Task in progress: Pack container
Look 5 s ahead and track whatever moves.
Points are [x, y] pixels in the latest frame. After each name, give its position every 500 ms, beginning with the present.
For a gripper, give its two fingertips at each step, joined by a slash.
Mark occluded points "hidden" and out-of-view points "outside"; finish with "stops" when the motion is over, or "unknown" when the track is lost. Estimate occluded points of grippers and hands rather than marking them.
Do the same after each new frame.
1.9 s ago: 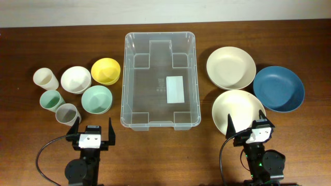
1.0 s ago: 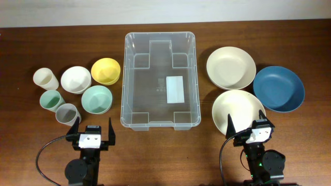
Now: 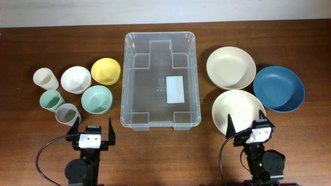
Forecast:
robot's right gripper: [230, 115]/[257, 111] [230, 115]/[257, 111] [230, 115]/[257, 111] [254, 104]/[284, 110] [293, 56]/[326, 67] [305, 55]/outside [320, 94]/outside [304, 99]/[326, 112] [303, 96]/[324, 108] [300, 86]/[320, 96] [301, 87]/[320, 97]

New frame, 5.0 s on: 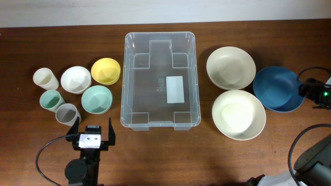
large blue bowl: [279, 89] [279, 89] [279, 89] [279, 89] [279, 89] [279, 88] [273, 83] [242, 54] [204, 42] [165, 55] [162, 63]
robot's right gripper: [301, 87]/[320, 97] [305, 89]/[324, 100] [292, 91]/[312, 101] [287, 94]/[304, 101] [292, 95]/[302, 100] [296, 98]/[302, 101] [298, 98]/[298, 98] [321, 50]/[321, 50] [203, 28]/[203, 28] [185, 38]/[185, 38] [175, 45]/[175, 45]

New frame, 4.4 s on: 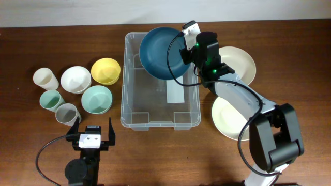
large blue bowl: [165, 53] [163, 62] [161, 70] [158, 75] stops
large beige bowl: [231, 68] [231, 68] [231, 68] [231, 68] [226, 69] [222, 70] [221, 70] [221, 70] [223, 70] [226, 70] [230, 69]
large cream bowl: [239, 115] [239, 115] [239, 115] [239, 115] [239, 115] [239, 115] [239, 115] [239, 115] [242, 120] [246, 129] [247, 131]
robot's right gripper: [185, 38]/[185, 38] [176, 45]/[176, 45] [169, 42]/[178, 37] [198, 29]/[209, 25] [267, 43]/[283, 47] [248, 63]/[260, 66] [247, 59]/[260, 61] [232, 72]/[244, 69] [232, 73]/[240, 71] [242, 65]/[242, 65] [255, 21]/[255, 21]

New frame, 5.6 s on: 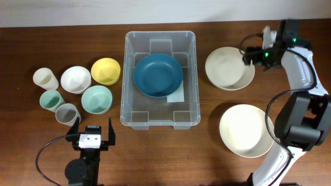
large beige bowl: [230, 69] [230, 66] [231, 54] [224, 29] [158, 61] [158, 70] [158, 74] stops
large cream bowl: [247, 131] [247, 131] [247, 131] [247, 131] [247, 131] [247, 131] [247, 131] [247, 131] [247, 131] [247, 131] [244, 123]
robot's right gripper: [243, 60]/[264, 62] [237, 75]/[256, 78] [247, 70]/[247, 70] [251, 3]/[251, 3] [169, 44]/[169, 44] [169, 52]/[171, 50] [190, 49]/[208, 41] [240, 75]/[240, 75] [236, 113]/[236, 113] [233, 117]/[233, 117] [236, 111]/[236, 111]

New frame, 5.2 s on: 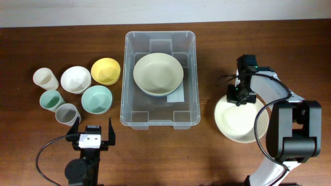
large cream bowl: [242, 118] [237, 94] [237, 91] [237, 91] [237, 91] [238, 90] [239, 70] [207, 36] [163, 55] [159, 71] [159, 71]
robot's right gripper: [235, 101]/[235, 101] [235, 73]/[235, 73] [257, 65]/[258, 66] [277, 76]/[294, 80] [262, 84]/[275, 85] [253, 90]/[254, 90] [264, 63]/[264, 63] [212, 13]/[212, 13] [174, 40]/[175, 40] [182, 30]/[197, 22] [258, 29]/[284, 32]

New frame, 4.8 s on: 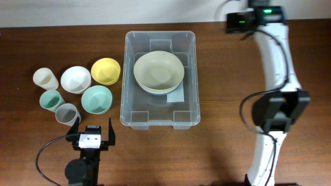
robot's left gripper: [79, 117]/[108, 118] [79, 117]/[108, 118] [79, 117]/[108, 118] [67, 110]/[103, 111] [73, 52]/[109, 66] [145, 43]/[164, 58] [158, 62]/[164, 66] [159, 76]/[159, 76] [158, 93]/[158, 93] [162, 56]/[162, 56] [140, 41]/[140, 41]
robot's right gripper: [229, 25]/[252, 24] [272, 38]/[297, 45] [267, 47]/[291, 53] stops

